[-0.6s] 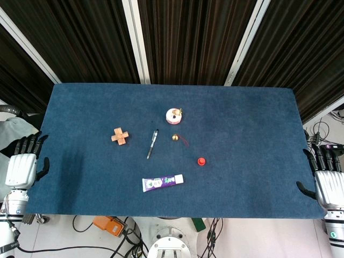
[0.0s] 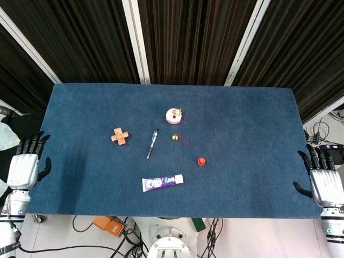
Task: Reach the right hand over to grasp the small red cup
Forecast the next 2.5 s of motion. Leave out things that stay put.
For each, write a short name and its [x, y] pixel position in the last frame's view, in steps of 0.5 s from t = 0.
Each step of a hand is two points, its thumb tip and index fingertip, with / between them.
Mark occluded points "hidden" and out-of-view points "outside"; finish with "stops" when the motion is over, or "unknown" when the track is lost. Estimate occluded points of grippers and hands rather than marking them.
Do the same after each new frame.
right hand: [294, 182]/[298, 151] [248, 175]/[242, 149] [217, 170]/[209, 150] [205, 168]/[198, 152] [202, 167]/[197, 154] [200, 163]/[197, 153]

